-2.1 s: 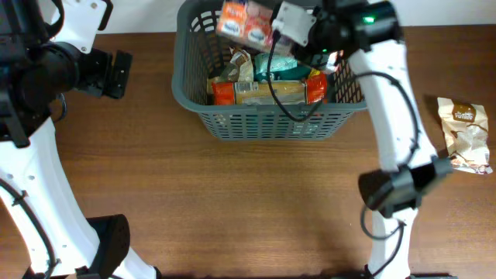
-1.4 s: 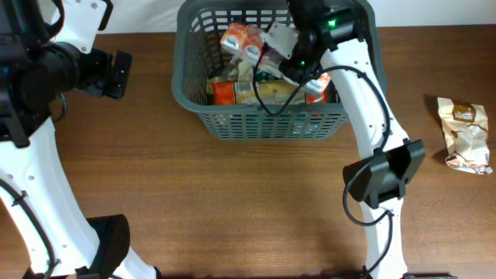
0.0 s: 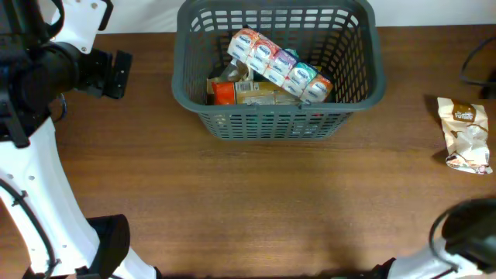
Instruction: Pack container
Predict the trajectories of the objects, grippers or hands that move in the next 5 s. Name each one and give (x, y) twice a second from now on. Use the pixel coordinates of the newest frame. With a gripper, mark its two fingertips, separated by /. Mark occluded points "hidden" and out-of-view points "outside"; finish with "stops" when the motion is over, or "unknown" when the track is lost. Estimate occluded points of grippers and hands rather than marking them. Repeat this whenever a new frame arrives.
beige and brown pouch: (464, 135) (464, 135) (464, 135) (464, 126) (463, 116) (463, 105) (425, 54) (373, 43) (316, 89) stops
robot's right gripper: (482, 91)/outside (448, 131)/(478, 141) (460, 132)/(490, 139) (458, 146)/(471, 149) (460, 147)/(460, 147) (452, 122)/(452, 123) (494, 23)/(494, 23) (347, 9)/(347, 9) (302, 32)/(302, 32) (353, 39)/(410, 8) (422, 95)/outside

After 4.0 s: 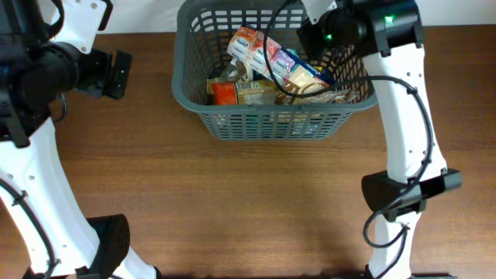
robot's left gripper: (72, 43)/(129, 63) (72, 43)/(129, 63) (72, 43)/(129, 63) (72, 43)/(129, 63) (72, 43)/(129, 63) (72, 43)/(129, 63) (72, 43)/(129, 63) (72, 43)/(129, 63) (72, 43)/(129, 63) (72, 43)/(129, 63) (61, 52)/(124, 73)
robot's right gripper: (302, 32)/(302, 32) (353, 39)/(410, 8) (422, 95)/outside (410, 125)/(485, 93) (419, 112)/outside (384, 151)/(442, 139) (351, 180)/(394, 169) (352, 184)/(393, 176) stops

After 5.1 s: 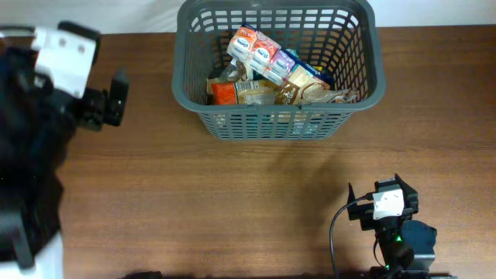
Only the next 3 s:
robot's left gripper: (51, 48)/(119, 69) (94, 115)/(156, 130) (129, 157)/(177, 166) (141, 165)/(184, 176) stops

